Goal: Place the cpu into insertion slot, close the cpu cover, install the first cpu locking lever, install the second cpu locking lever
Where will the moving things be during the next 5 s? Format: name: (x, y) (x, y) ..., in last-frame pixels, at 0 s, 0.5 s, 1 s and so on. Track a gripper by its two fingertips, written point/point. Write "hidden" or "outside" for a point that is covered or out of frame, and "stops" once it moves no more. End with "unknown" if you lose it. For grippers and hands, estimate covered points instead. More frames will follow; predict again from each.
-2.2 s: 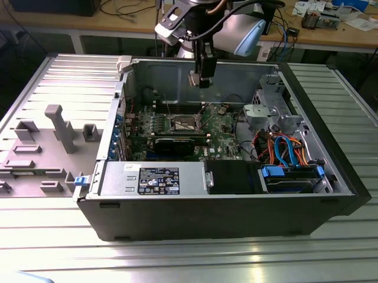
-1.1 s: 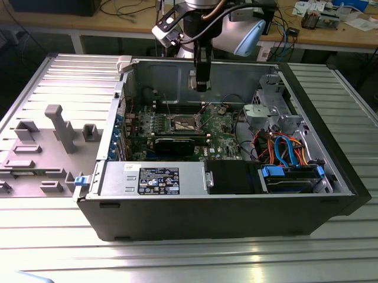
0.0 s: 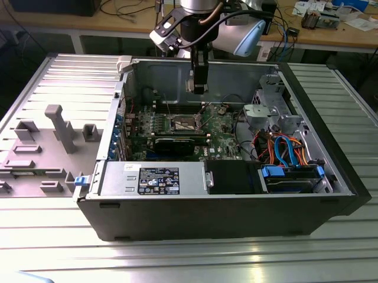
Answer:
silver square CPU: (197, 87) (197, 87) (196, 87) (195, 89) (195, 90) (194, 91) (193, 93) (191, 96) (190, 99) (189, 101) (188, 104)
gripper: (198, 92)/(197, 81) (198, 92)/(197, 81) (198, 92)/(197, 81) (198, 93)/(197, 82) (197, 95)/(196, 84) (195, 97)/(193, 86) (194, 99)/(192, 88) (193, 102)/(192, 91) (191, 105)/(190, 93) (190, 107)/(189, 96) (189, 110)/(188, 99)

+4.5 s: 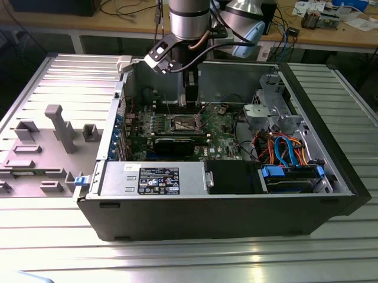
silver square CPU: (189, 101) (188, 104) (188, 107) (186, 109) (185, 113) (185, 115) (185, 118) (185, 119) stops
gripper: (190, 107)/(189, 96) (189, 110)/(188, 99) (189, 113)/(188, 101) (188, 115)/(187, 104) (187, 118)/(186, 107) (186, 121)/(185, 110) (186, 123)/(185, 112) (186, 125)/(185, 114) stops

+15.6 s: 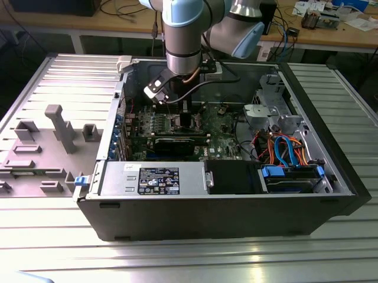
gripper: (185, 129)/(185, 118) (185, 130)/(185, 118) (185, 129)/(185, 116) (185, 127)/(185, 115) (185, 125)/(185, 115) (185, 122)/(185, 119) stops

